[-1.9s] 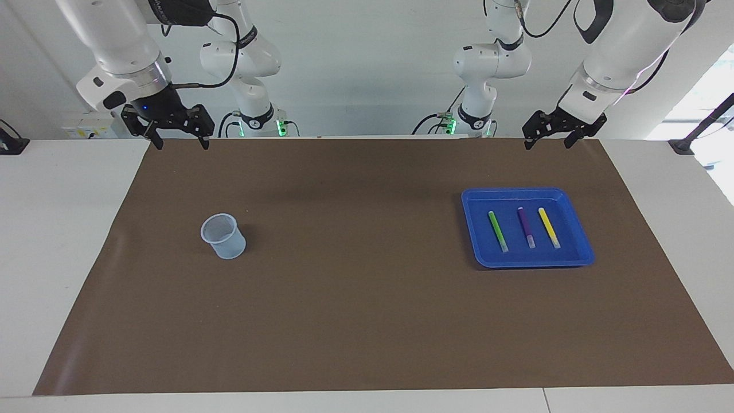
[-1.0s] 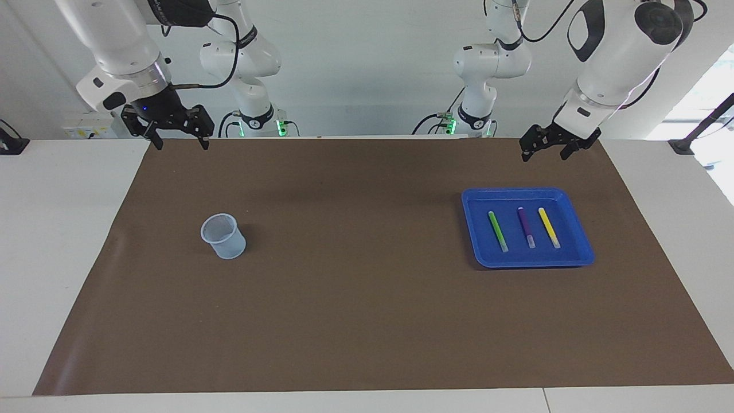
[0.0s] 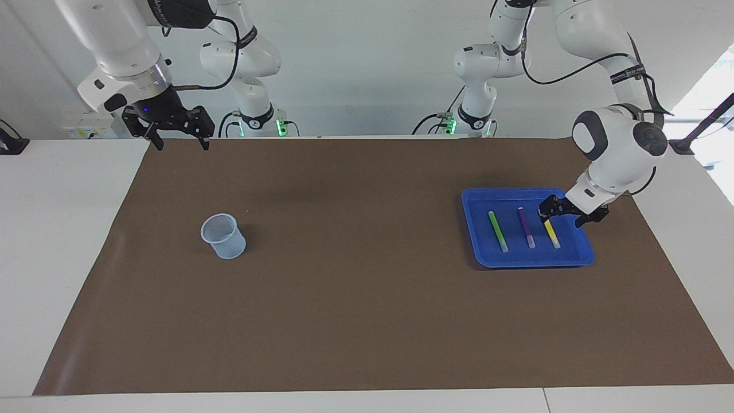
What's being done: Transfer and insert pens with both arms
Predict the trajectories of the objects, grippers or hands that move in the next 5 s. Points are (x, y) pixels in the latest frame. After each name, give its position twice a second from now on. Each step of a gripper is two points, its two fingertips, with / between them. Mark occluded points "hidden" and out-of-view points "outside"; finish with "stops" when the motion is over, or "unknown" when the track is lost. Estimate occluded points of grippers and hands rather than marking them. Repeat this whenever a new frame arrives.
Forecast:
yellow pen: (549, 227) (549, 227) (549, 227) (549, 227) (549, 227) (549, 227) (551, 227) (553, 227) (546, 217) (533, 202) (497, 177)
robot's left gripper: (543, 222)/(575, 226) (541, 226)/(570, 231) (539, 227)/(564, 230) (540, 227)/(561, 231) (541, 229)/(558, 232) (546, 231)/(554, 232) (547, 231)/(553, 232) (551, 231)/(556, 232) (556, 226)/(562, 227) (540, 209)/(546, 208) (493, 183)/(497, 180)
robot's right gripper: (162, 146)/(204, 147) (162, 147)/(204, 147) (162, 148)/(204, 148) (163, 148)/(205, 148) (163, 148)/(205, 148) (161, 153)/(204, 153) (161, 153)/(204, 153) (161, 152)/(204, 152) (161, 152)/(204, 152) (185, 154)/(225, 148) (238, 152)/(273, 140)

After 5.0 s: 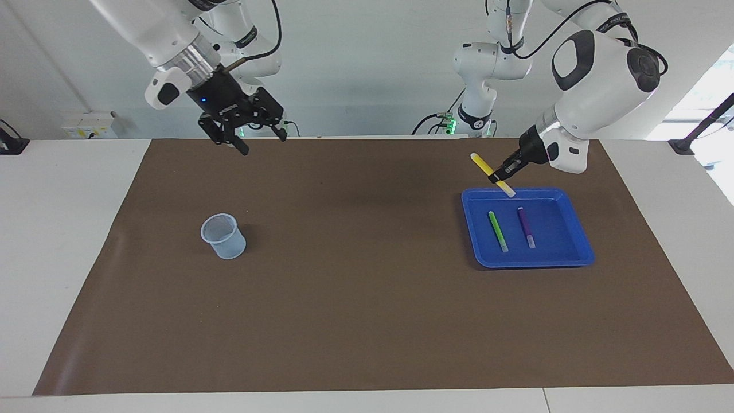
yellow pen: (493, 174) (442, 151) (408, 147) (398, 145) (392, 144) (392, 144) (393, 145) (393, 146) (387, 148) (349, 164) (270, 196)
robot's left gripper: (490, 181)/(493, 177) (440, 157)/(442, 152) (408, 154)/(407, 148) (403, 153)/(401, 148) (395, 151)/(393, 145) (392, 150)/(390, 144) (394, 152)/(391, 146) (395, 152)/(392, 147) (395, 154)/(391, 146) (404, 160)/(390, 132) (405, 160)/(393, 134)
robot's right gripper: (245, 152)/(280, 140) (312, 144)/(344, 132) (345, 134)/(376, 126) (352, 132)/(384, 123) (361, 145)/(394, 133) (360, 148)/(392, 136) (362, 145)/(392, 133) (374, 143)/(385, 139) (378, 142)/(384, 140) (336, 160)/(343, 158) (254, 194)/(262, 192)

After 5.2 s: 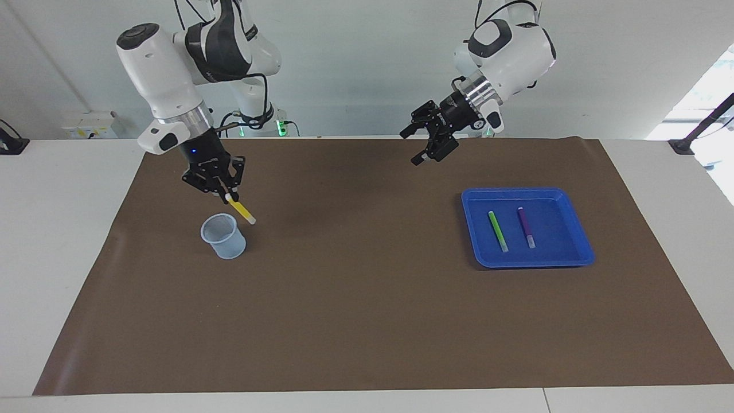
yellow pen: (240, 208) (223, 220) (220, 229) (221, 237) stops
purple pen: (526, 227) (526, 227) (526, 227) (526, 227) (526, 227) (526, 227) (526, 227) (527, 227) (528, 227) (532, 224) (526, 206)
robot's left gripper: (413, 164)/(402, 139) (450, 173)/(447, 153) (480, 180)/(489, 166) (515, 198)/(539, 192) (518, 223)/(548, 225) (516, 232)/(545, 234) (518, 234)/(538, 236) (524, 236)/(532, 236) (525, 236)/(530, 236) (529, 233)/(535, 234) (536, 222)/(541, 222)
robot's right gripper: (228, 201)/(235, 200) (207, 210)/(214, 208) (207, 219)/(215, 217) (211, 228)/(218, 226) (210, 232)/(217, 230) (210, 234)/(217, 232) (199, 235)/(224, 228) (184, 230)/(221, 220) (149, 189)/(192, 184) (140, 159)/(184, 161) (145, 150)/(188, 151)

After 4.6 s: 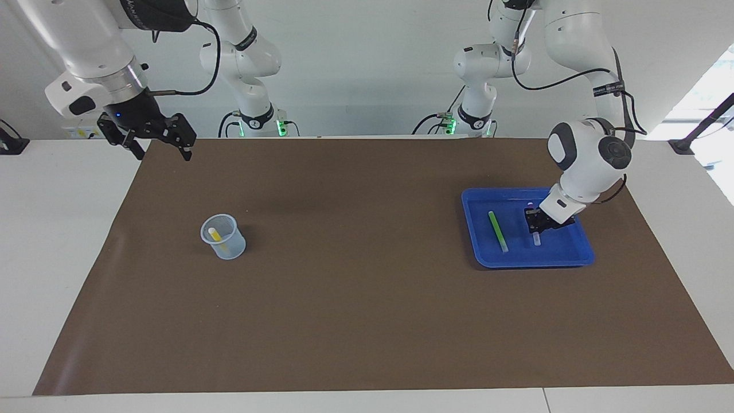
purple pen: (533, 224) (524, 201) (505, 177) (457, 151) (412, 139) (383, 137) stops
robot's left gripper: (530, 232)/(536, 233) (536, 217)/(541, 217) (505, 187)/(509, 185) (457, 157)/(459, 153) (409, 148)/(408, 143) (386, 145)/(383, 140) stops
robot's right gripper: (142, 156)/(186, 158) (145, 149)/(188, 150) (147, 150)/(190, 151) (204, 151)/(240, 144) (300, 142)/(334, 129) (346, 135)/(380, 122) (345, 138)/(380, 123) (347, 142)/(382, 126) (351, 142)/(383, 128) (356, 141)/(384, 129) (372, 136)/(379, 133)

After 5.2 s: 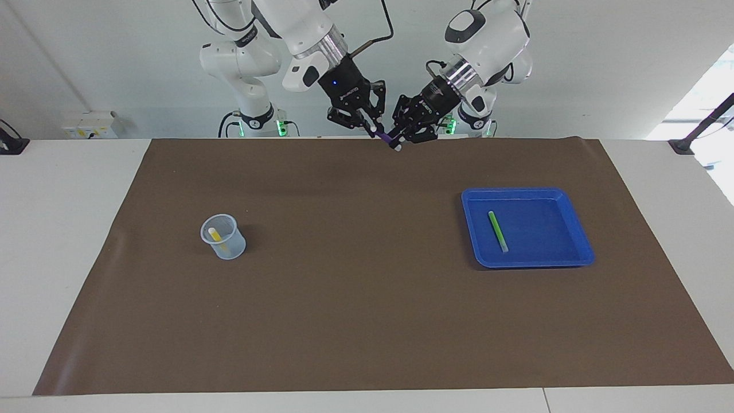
purple pen: (385, 138) (337, 159) (255, 189) (213, 203) (210, 212) (211, 224) (212, 229) stops
robot's left gripper: (389, 147)/(386, 142) (397, 153)/(383, 134) (416, 160)/(398, 137) (441, 168)/(439, 149) (486, 193)/(496, 180) (493, 213)/(519, 208) (482, 230)/(510, 229) (483, 232)/(508, 232) (494, 234)/(500, 234) (494, 234)/(500, 234) (500, 231)/(505, 230)
robot's right gripper: (372, 136)/(379, 133) (336, 158)/(343, 156) (248, 189)/(256, 187) (200, 201)/(208, 199) (201, 206)/(208, 203) (199, 215)/(206, 212) (201, 224)/(208, 222) (201, 226)/(210, 223) (182, 225)/(218, 216) (167, 206)/(205, 200) (152, 175)/(193, 176)

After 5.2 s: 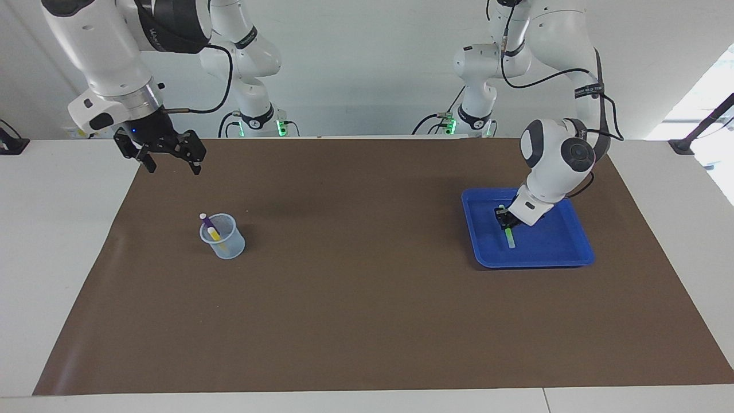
green pen: (507, 227) (513, 209) (495, 181) (444, 156) (386, 137) (359, 126) stops
robot's left gripper: (502, 228)/(507, 228) (508, 212)/(514, 212) (486, 179)/(490, 177) (435, 155)/(436, 151) (386, 144)/(385, 139) (357, 131)/(355, 127) (347, 125)/(345, 120) (351, 128)/(348, 123) stops
robot's right gripper: (153, 169)/(195, 172) (162, 166)/(203, 169) (161, 163)/(202, 166) (165, 157)/(206, 159) (187, 158)/(225, 156) (247, 149)/(276, 138) (305, 144)/(339, 132) (319, 130)/(355, 122) (320, 123)/(357, 114) (337, 123)/(357, 117) (342, 130)/(355, 126)

